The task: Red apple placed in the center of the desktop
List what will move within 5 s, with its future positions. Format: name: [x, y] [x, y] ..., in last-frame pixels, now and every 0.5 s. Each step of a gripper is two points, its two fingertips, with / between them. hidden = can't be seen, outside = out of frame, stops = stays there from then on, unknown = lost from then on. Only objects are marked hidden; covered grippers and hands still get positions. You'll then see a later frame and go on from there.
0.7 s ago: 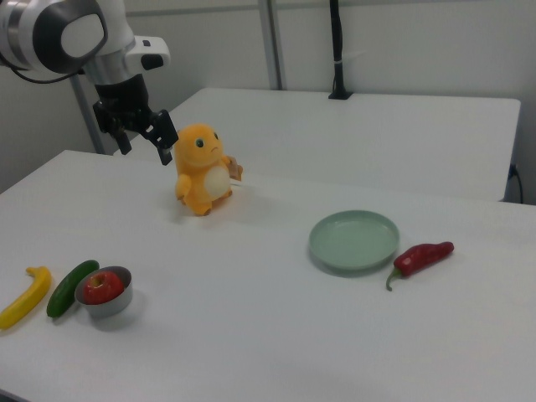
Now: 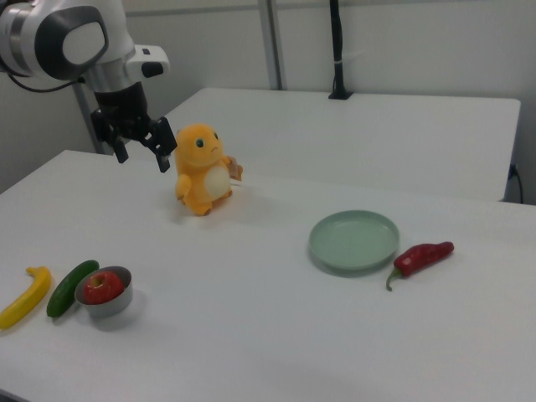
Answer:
red apple: [104, 290] [104, 290] [104, 290] [104, 290] [104, 290] [104, 290] [104, 289] [103, 278] [99, 241] [123, 221] [152, 204]
gripper: [165, 170]/[127, 162] [138, 197]/[92, 197] [105, 236]/[58, 239] [103, 264]/[57, 268] [116, 278]/[72, 286] [125, 285]/[83, 294] [125, 288]/[90, 296] [123, 289]/[90, 297] [117, 245]/[81, 252] [124, 199]/[86, 201] [165, 202]/[128, 202]

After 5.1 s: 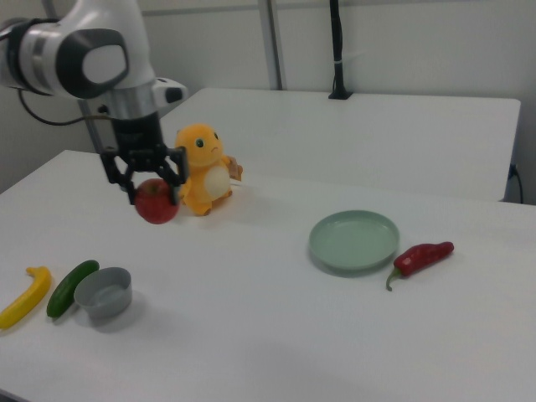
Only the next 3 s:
red apple: [157, 201] [207, 235] [240, 261] [242, 271] [245, 281] stops
gripper: [176, 203]/[139, 203] [244, 236]/[210, 237] [260, 272]/[227, 272] [262, 285]/[228, 285] [267, 275]/[226, 275] [245, 211]/[208, 205] [174, 171]/[141, 161]

